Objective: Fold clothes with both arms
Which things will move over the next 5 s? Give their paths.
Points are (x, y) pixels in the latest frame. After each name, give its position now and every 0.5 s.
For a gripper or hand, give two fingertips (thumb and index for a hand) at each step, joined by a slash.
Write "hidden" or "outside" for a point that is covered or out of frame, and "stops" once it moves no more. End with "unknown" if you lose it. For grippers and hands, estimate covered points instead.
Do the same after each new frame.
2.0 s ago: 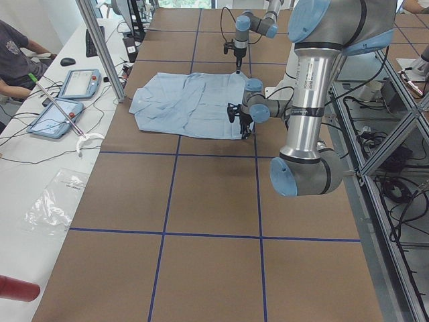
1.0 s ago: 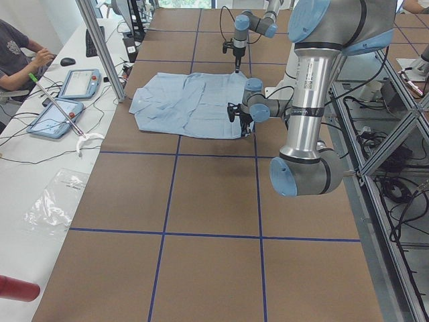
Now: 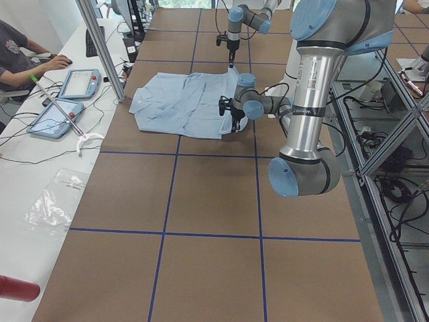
light blue shirt: (187, 105) (185, 104) (183, 104) (181, 103) (178, 103) (172, 103) (170, 103) stops
hand (person's right, bare wrist) on the left: (66, 66)/(72, 62) (66, 66)/(73, 62) (66, 66)/(73, 63) (66, 66)/(73, 63) (66, 66)/(72, 63) (66, 67)/(72, 63) (63, 66)/(69, 62) (61, 66)/(66, 61) stops
robot's left gripper: (233, 132)/(233, 132) (234, 126)/(234, 126) (234, 123)/(234, 123) (227, 119)/(227, 119) (212, 111)/(212, 110) (184, 110)/(184, 110) (166, 110)/(166, 109) (151, 117)/(151, 117) (145, 119)/(146, 118) (145, 124)/(145, 124) (145, 126)/(146, 125)
robot's right gripper: (231, 68)/(231, 68) (227, 64)/(227, 64) (224, 59)/(224, 59) (220, 55)/(220, 55) (212, 51)/(212, 51) (199, 49)/(199, 49) (184, 50)/(184, 50) (173, 53)/(173, 53) (169, 54)/(169, 54) (165, 58)/(165, 58) (165, 60)/(165, 60)

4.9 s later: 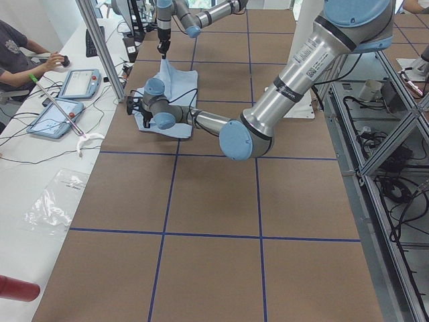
light blue shirt: (168, 103) (167, 104) (167, 105) (167, 105) (167, 105) (167, 105) (169, 103) (175, 98) (185, 92) (199, 84) (207, 82)
hand (person's right, bare wrist) on the left: (60, 65)/(64, 59) (61, 64)/(64, 58) (61, 64)/(65, 59) (61, 64)/(66, 59) (62, 64)/(67, 59) (63, 65)/(68, 60) (63, 65)/(69, 60) (61, 65)/(66, 60) (61, 66)/(67, 61) (65, 67)/(71, 63) (66, 67)/(72, 63)
robot's left gripper: (145, 125)/(145, 125) (146, 131)/(147, 122) (148, 132)/(149, 116) (149, 128)/(150, 112) stops
robot's right gripper: (165, 59)/(165, 59) (163, 62)/(166, 60) (170, 64)/(175, 59) (189, 72)/(192, 67) (192, 75)/(195, 70) (194, 76)/(196, 73) (195, 75)/(195, 74) (198, 69)/(198, 69) (213, 58)/(213, 58) (236, 54)/(236, 54) (260, 58)/(260, 58)

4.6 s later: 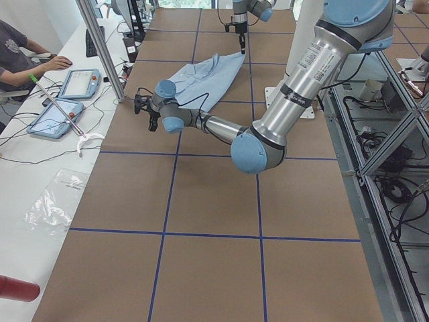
light blue shirt: (202, 82) (209, 82) (215, 82) (221, 81) (222, 81) (222, 81) (222, 81) (222, 81) (222, 81) (217, 84) (209, 89)
robot's left gripper: (150, 129)/(151, 113) (150, 129)/(151, 113) (156, 123)/(157, 107) (186, 109)/(186, 94) (204, 107)/(202, 94) (211, 113)/(209, 102) (211, 115)/(209, 105) (211, 115)/(209, 107) (210, 110)/(210, 110) (194, 113)/(194, 113) (162, 111)/(162, 110)
robot's right gripper: (242, 55)/(242, 55) (263, 58)/(263, 58) (263, 58)/(261, 56) (240, 55)/(238, 52) (228, 53)/(227, 49) (226, 53)/(225, 50) (225, 52)/(224, 49) (225, 52)/(224, 49) stops

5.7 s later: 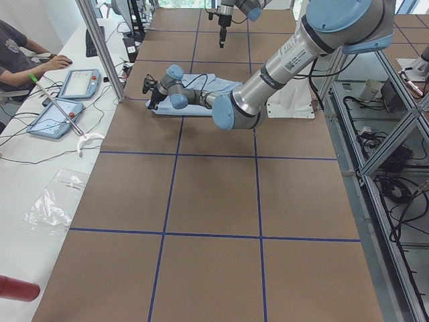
hand (person's left, with wristwatch) on the right: (54, 57)/(58, 56) (54, 57)/(58, 56) (54, 57)/(58, 56) (54, 57)/(58, 56) (54, 57)/(58, 56) (54, 57)/(58, 56) (54, 57)/(58, 56) (54, 57)/(58, 56) (54, 57)/(58, 56) (57, 54)/(61, 52) (62, 48)/(66, 44)
robot's left gripper: (149, 109)/(149, 109) (148, 107)/(149, 97) (165, 114)/(166, 100) (181, 110)/(182, 96) (183, 110)/(185, 96) (183, 110)/(185, 95) (184, 109)/(185, 94) (185, 108)/(187, 94) (187, 106)/(189, 92) (188, 106)/(189, 92) (207, 105)/(207, 91)
robot's right gripper: (222, 49)/(221, 46) (221, 51)/(220, 47) (223, 59)/(222, 54) (231, 80)/(228, 71) (233, 90)/(229, 80) (235, 91)/(231, 81) (235, 91)/(231, 81) (232, 87)/(228, 77) (233, 71)/(229, 61) (226, 67)/(223, 57) (221, 61)/(218, 53)

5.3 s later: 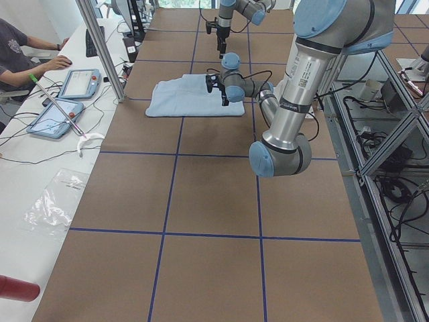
hand (person's right, bare wrist) on the left: (66, 66)/(72, 62) (73, 58)/(79, 53) (80, 49)/(86, 44) (86, 42)/(91, 37) (87, 43)/(92, 39) stops
hand (person's left, with wristwatch) on the right: (65, 44)/(69, 39) (72, 40)/(76, 35) (78, 36)/(83, 31) (83, 33)/(89, 28) stops
robot's left gripper: (223, 105)/(221, 91) (241, 109)/(237, 96) (244, 113)/(239, 101) (244, 116)/(239, 105) (242, 115)/(240, 108) (241, 113)/(239, 109) (238, 110)/(238, 109) (237, 107)/(236, 106) stops
robot's right gripper: (221, 59)/(219, 51) (222, 59)/(220, 51) (222, 59)/(220, 52) (222, 59)/(220, 52) (222, 59)/(220, 51) (222, 59)/(220, 51) (222, 59)/(220, 51) (228, 66)/(228, 58) (234, 78)/(239, 70) (232, 88)/(239, 82) (232, 89)/(240, 83)

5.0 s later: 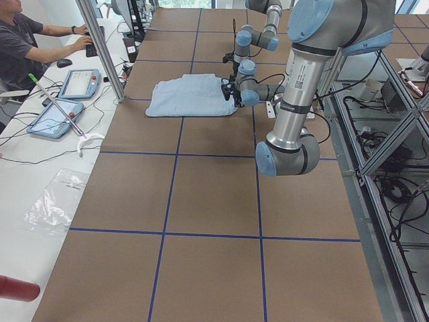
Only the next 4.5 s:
hand (person's right, bare wrist) on the left: (87, 44)/(92, 40) (76, 56)/(82, 52) (66, 66)/(72, 62) stops
hand (person's left, with wristwatch) on the right: (84, 34)/(90, 31) (84, 34)/(90, 31) (84, 34)/(90, 31) (84, 34)/(90, 31) (84, 34)/(90, 31) (65, 31)/(69, 27) (28, 26)/(29, 20) (2, 22)/(0, 15) stops

